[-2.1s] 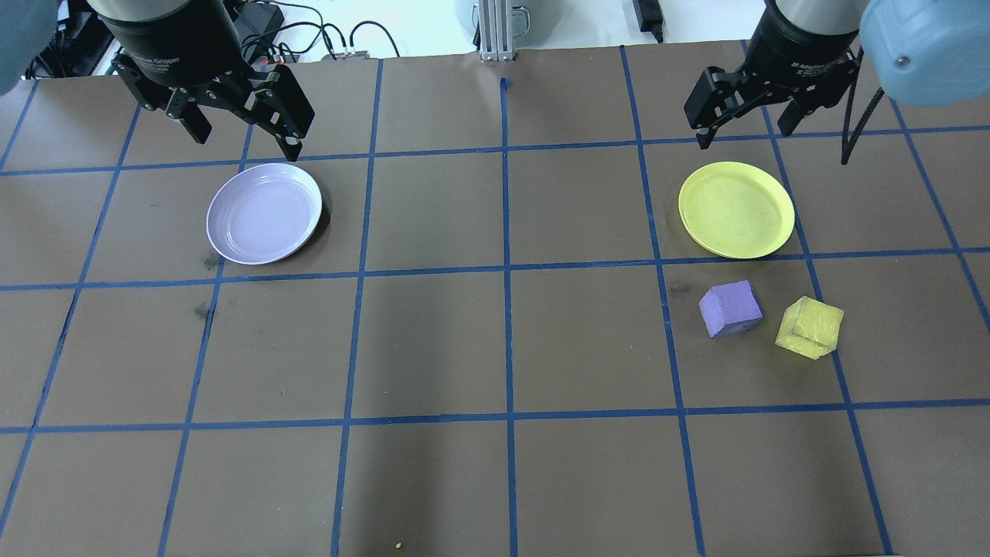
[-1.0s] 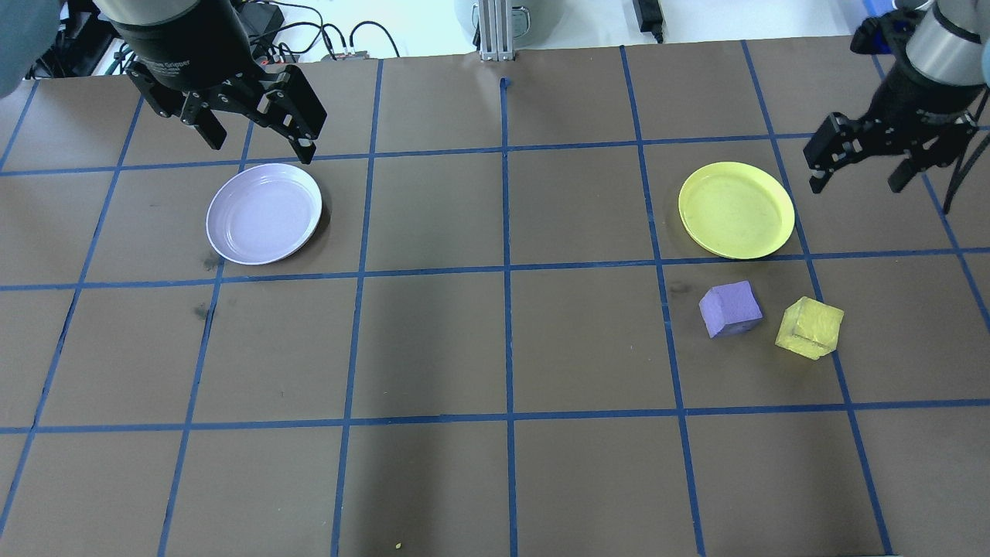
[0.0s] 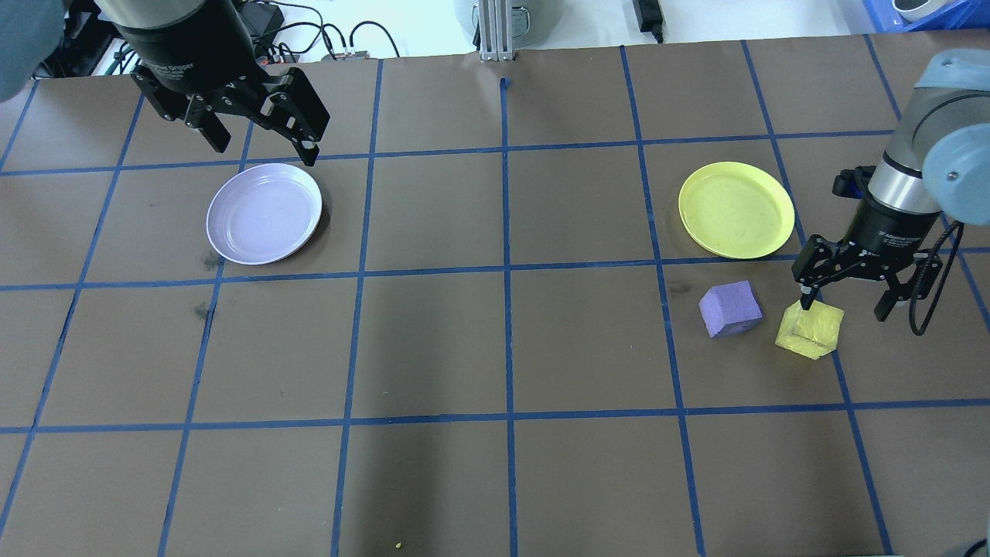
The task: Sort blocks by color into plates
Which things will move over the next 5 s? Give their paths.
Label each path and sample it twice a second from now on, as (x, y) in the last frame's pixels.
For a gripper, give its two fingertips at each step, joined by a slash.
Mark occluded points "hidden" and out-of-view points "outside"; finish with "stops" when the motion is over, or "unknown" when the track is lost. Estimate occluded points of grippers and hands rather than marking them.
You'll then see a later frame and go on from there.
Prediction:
yellow block: (809, 328) (809, 328) (809, 328) (811, 323) (823, 254) (761, 187) (754, 193) (750, 201) (750, 201) (750, 201) hidden
left gripper: (221, 150)/(309, 164) (223, 155)/(311, 169) (225, 161)/(312, 175) (226, 162)/(313, 176) (231, 163)/(317, 176) stops
right gripper: (806, 306)/(880, 319) (792, 307)/(863, 320) (786, 319)/(848, 331) (791, 321)/(843, 321) (804, 255)/(856, 251) (742, 194)/(790, 183) (738, 196)/(790, 186) (726, 202)/(788, 196) (703, 238)/(764, 229) (694, 280)/(754, 269) (699, 297)/(760, 286)

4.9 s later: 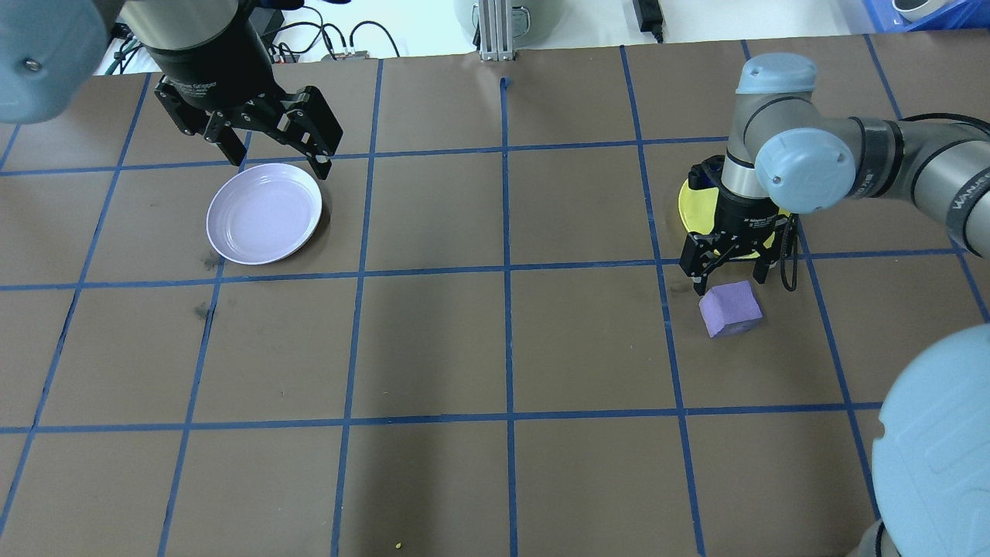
purple block: (730, 308) (730, 308) (725, 309) (697, 284) (599, 274) (487, 288) (425, 308) stops
right gripper: (699, 292)/(760, 282) (699, 317)/(761, 306) (709, 319)/(752, 306) (680, 296)/(726, 284) (581, 283)/(626, 275) (468, 291)/(509, 293) (399, 305)/(445, 318) (404, 264)/(470, 285) (545, 207)/(617, 215) (609, 191)/(685, 189) (683, 176)/(765, 160)

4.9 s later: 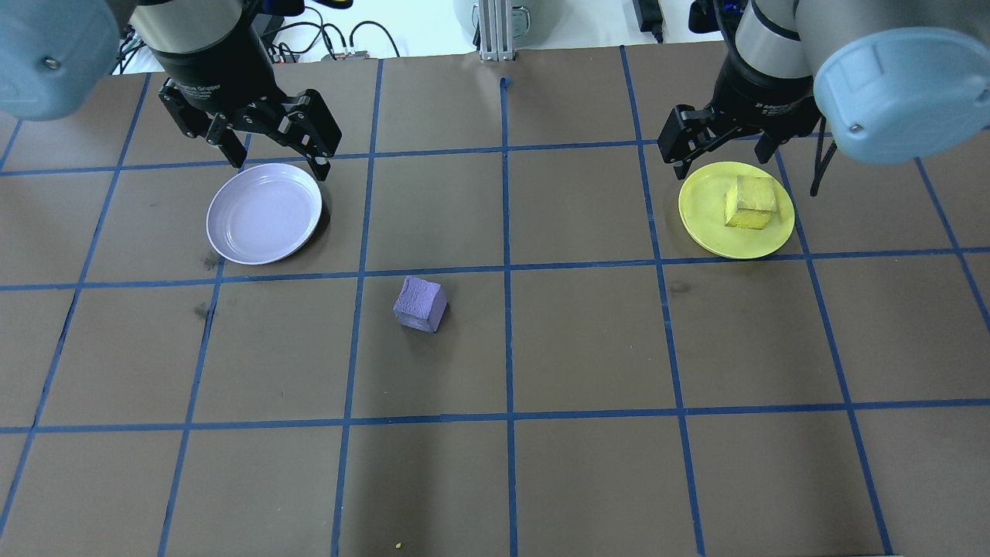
purple block: (419, 303) (419, 303) (419, 303) (419, 303) (419, 303) (419, 303) (419, 303) (417, 303) (401, 305) (353, 266) (276, 184)
left gripper: (238, 166)/(323, 178) (286, 196)/(358, 207) (341, 190)/(408, 199) (369, 216)/(432, 231) (388, 235)/(449, 254) (388, 258)/(447, 274) (389, 283)/(445, 298) (393, 293)/(439, 309) (378, 294)/(420, 312) (327, 249)/(374, 271) (248, 168)/(296, 187)

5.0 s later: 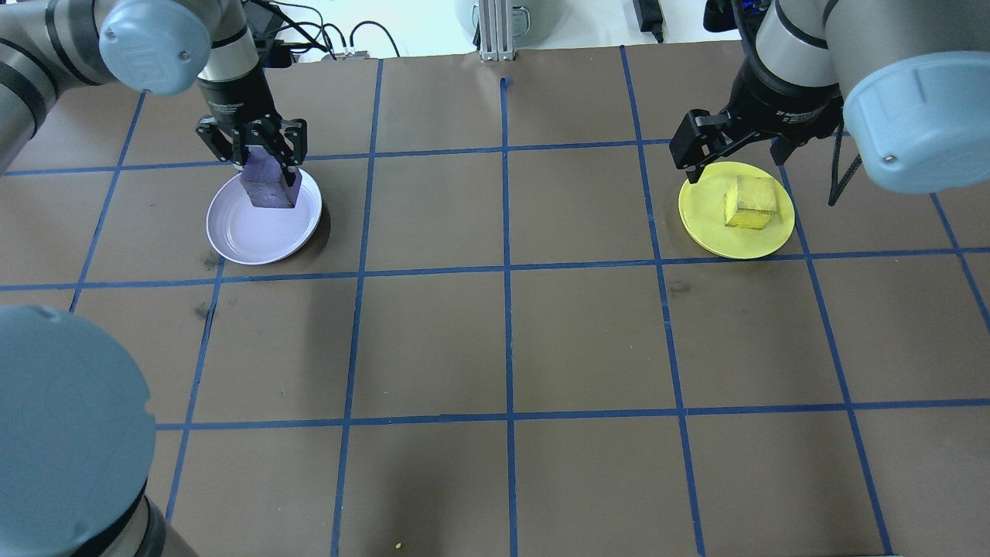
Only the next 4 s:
purple block: (271, 178) (254, 162) (255, 158) (259, 174) (265, 189) stops
left gripper: (243, 162)/(291, 181) (224, 150)/(272, 165) (229, 146)/(274, 162) (231, 163)/(275, 177) (227, 188)/(273, 187) (213, 174)/(274, 172) (208, 135)/(281, 136) (190, 114)/(277, 116) (176, 122)/(271, 125)

